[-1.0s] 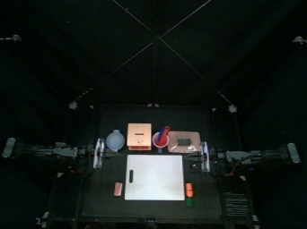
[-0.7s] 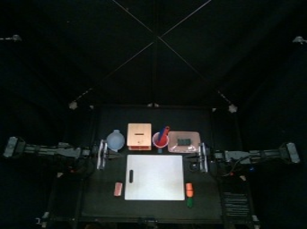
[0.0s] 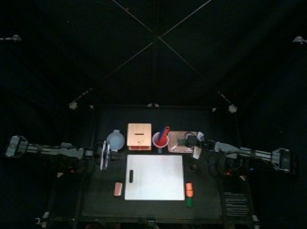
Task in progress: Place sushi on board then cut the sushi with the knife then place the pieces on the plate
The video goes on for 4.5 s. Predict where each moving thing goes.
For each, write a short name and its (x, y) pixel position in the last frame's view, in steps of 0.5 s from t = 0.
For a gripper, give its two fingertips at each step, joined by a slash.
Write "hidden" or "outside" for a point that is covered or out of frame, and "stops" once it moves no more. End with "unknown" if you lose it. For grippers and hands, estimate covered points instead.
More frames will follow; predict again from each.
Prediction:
dark green sushi roll: (184, 142) (184, 142) (184, 142) (184, 142) (184, 142) (183, 145) (181, 149) (176, 156) (170, 165) (163, 174)
robot's right gripper: (186, 145)/(186, 145) (185, 146)/(188, 136) (186, 147)/(188, 137) (186, 147)/(188, 138) (186, 148)/(187, 139) (185, 147)/(188, 140) (184, 152)/(189, 146) (179, 160)/(186, 155) (171, 167)/(179, 163) (161, 170)/(170, 168)

